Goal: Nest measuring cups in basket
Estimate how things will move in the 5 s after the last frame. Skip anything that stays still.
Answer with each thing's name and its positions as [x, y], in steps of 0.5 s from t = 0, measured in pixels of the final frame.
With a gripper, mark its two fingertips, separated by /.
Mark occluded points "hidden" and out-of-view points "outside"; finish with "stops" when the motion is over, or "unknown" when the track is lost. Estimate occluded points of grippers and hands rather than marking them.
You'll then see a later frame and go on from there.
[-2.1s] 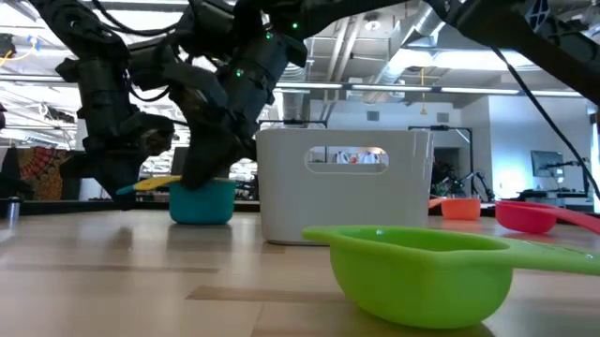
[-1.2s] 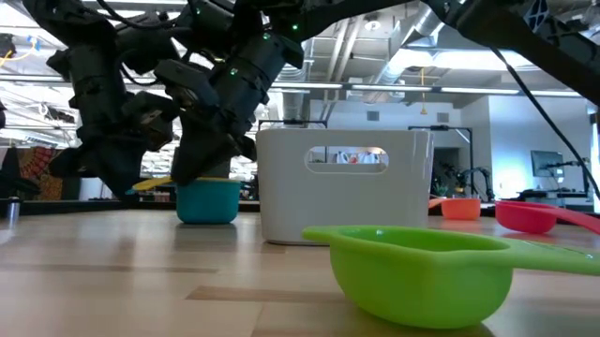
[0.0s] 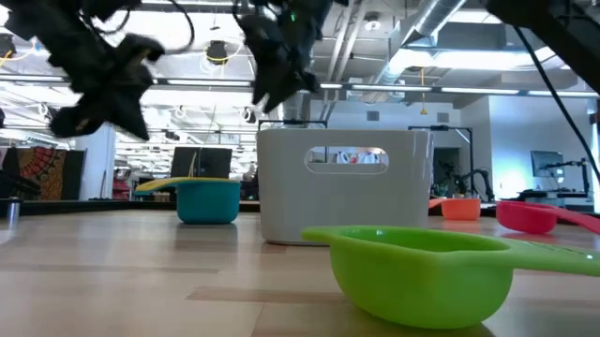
robot's left gripper: [153, 136]/[153, 136] [156, 131]/[157, 130] [149, 149]/[159, 141] [152, 151]/[163, 144] [157, 149]/[167, 141] [155, 150]/[165, 141] stops
robot's right gripper: [256, 106]/[268, 114] [286, 167]/[298, 170] [290, 194]/[306, 197] [298, 194]/[305, 196] [300, 194]/[300, 194] [289, 184]/[292, 185] [307, 184]/[320, 189] [302, 189]/[314, 198] [299, 188]/[312, 197] [294, 178]/[305, 192] [281, 172]/[292, 176]

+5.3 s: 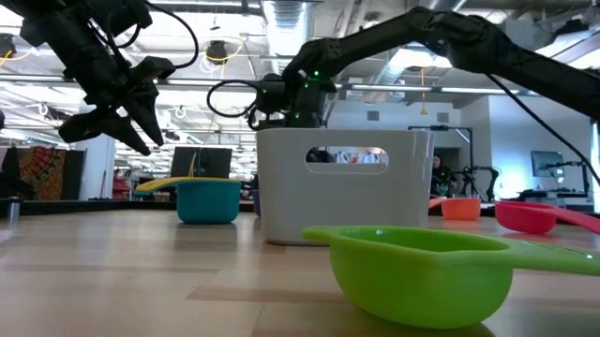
purple measuring cup: [276, 202] [276, 200] hidden hidden hidden hidden hidden [220, 115] [210, 144] [204, 166] [205, 177]
robot's left gripper: [151, 152]/[162, 143] [151, 152]/[162, 143] [151, 152]/[162, 143] [151, 152]/[162, 144] [152, 152]/[162, 144] [152, 152]/[163, 144] [158, 148]/[168, 140] [167, 118]/[174, 109] [165, 117]/[171, 109] [165, 117]/[170, 108] [155, 125]/[160, 117]
robot's right gripper: [283, 191]/[293, 194] [288, 191]/[290, 191] [318, 189]/[319, 189] [328, 182]/[332, 182] [324, 188]/[330, 192] [328, 202]/[330, 203] [296, 153]/[296, 153] [244, 120]/[246, 121] [236, 164]/[239, 165] [227, 159]/[238, 165] [239, 129]/[259, 139]

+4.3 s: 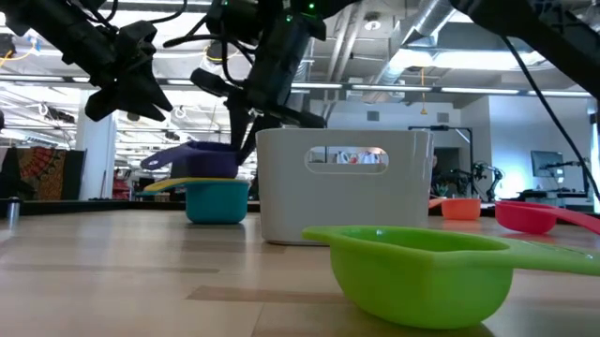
purple measuring cup: [203, 161] [205, 172] [206, 184] stops
orange measuring cup: [458, 208] [458, 208] [458, 208] [458, 208] [458, 208] [458, 208] [458, 208] [450, 206] [415, 192] [325, 152] [239, 139]
robot's left gripper: [165, 116]/[171, 108] [159, 122]/[164, 114] [154, 126]/[160, 118] [154, 127]/[161, 119] [169, 119]/[177, 113] [182, 133]/[190, 126] [180, 132]/[188, 126] [181, 133]/[189, 126] [182, 134]/[190, 126] [183, 128]/[190, 120] [178, 102]/[183, 92]
robot's right gripper: [231, 161]/[239, 165] [226, 154]/[243, 162] [323, 113]/[339, 116] [363, 132]/[371, 134] [450, 153]/[461, 153] [469, 177]/[478, 176] [465, 197]/[485, 196] [463, 210]/[473, 209] [431, 187]/[432, 187] [344, 150]/[345, 150] [258, 146]/[260, 147]

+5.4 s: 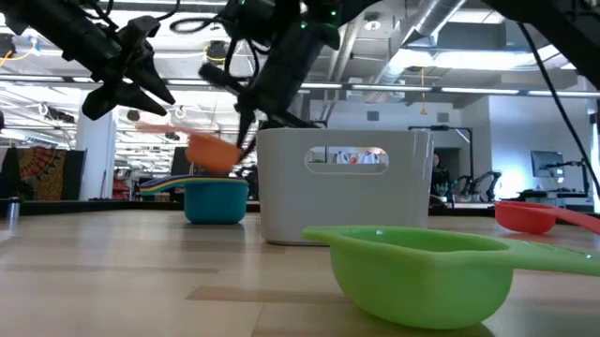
teal measuring cup: [211, 200] [217, 201] [221, 201] [223, 201] [223, 201] [224, 201] stops
yellow measuring cup: [206, 192] [213, 192] [217, 192] [219, 193] [219, 193] [221, 193] [223, 193] stops
purple measuring cup: [206, 188] [213, 188] [216, 189] [218, 189] [218, 189] [220, 189] [223, 189] stops
orange measuring cup: [207, 151] [212, 164] [214, 176] [216, 183] [216, 183] [217, 183] [220, 183] [222, 183] stops
robot's left gripper: [167, 111]/[173, 101] [166, 111]/[172, 102] [166, 112]/[172, 103] [138, 134]/[144, 125] [162, 159]/[167, 151] [177, 171]/[184, 162] [185, 158]/[191, 149] [171, 180]/[177, 173] [191, 186]/[198, 178] [181, 172]/[189, 164] [180, 130]/[185, 122]
robot's right gripper: [229, 158]/[232, 160] [237, 171]/[244, 174] [246, 172]/[255, 176] [263, 139]/[270, 143] [273, 174]/[278, 176] [253, 167]/[257, 170] [270, 169]/[273, 171] [260, 177]/[262, 178] [254, 175]/[257, 177] [267, 158]/[270, 160] [317, 109]/[320, 112]

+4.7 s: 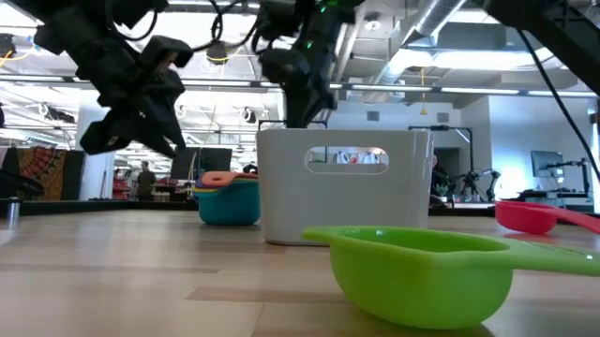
blue measuring cup: hidden hidden hidden hidden hidden hidden hidden [574, 39] [374, 75] [331, 93] [325, 111]
robot's left gripper: [178, 155]/[184, 147] [184, 121]/[188, 113] [190, 121]/[193, 116] [195, 114]/[198, 108] [207, 100]/[210, 93] [205, 97]/[209, 89] [205, 97]/[209, 88] [201, 60]/[201, 47] [207, 53]/[204, 17] [239, 72]/[242, 38] [281, 91]/[288, 62]
robot's right gripper: [288, 138]/[291, 140] [352, 112]/[357, 115] [567, 71]/[576, 74] outside outside outside outside outside [391, 94]/[392, 95] [346, 112]/[347, 112] [325, 127]/[325, 128]

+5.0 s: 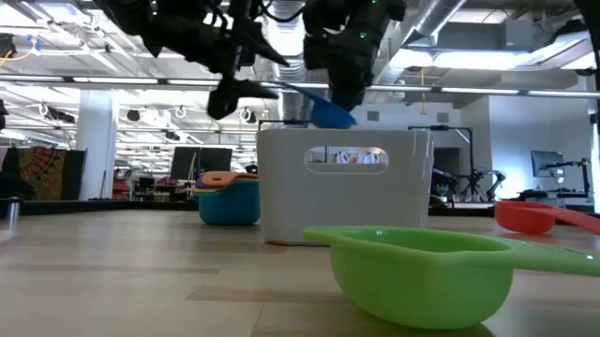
blue measuring cup: [325, 111] [302, 93] [299, 95] [279, 67] [260, 39] [251, 81] [243, 122] [219, 148] [228, 155] [236, 148] [242, 141]
robot's left gripper: [281, 91]/[288, 62] [275, 86]/[280, 62] [277, 75]/[277, 75] [249, 49]/[249, 49] [245, 32]/[245, 32] [236, 40]/[238, 32] [196, 64]/[200, 53] [184, 77]/[187, 68] [184, 80]/[188, 72] stops
robot's right gripper: [325, 127]/[325, 128] [302, 100]/[302, 101] [300, 98]/[301, 99] [281, 51]/[294, 69] [266, 45]/[275, 59] [266, 61]/[266, 61] [256, 130]/[256, 130] [239, 158]/[239, 159] [243, 165]/[245, 166] [247, 150]/[248, 151] [244, 150]/[245, 151]

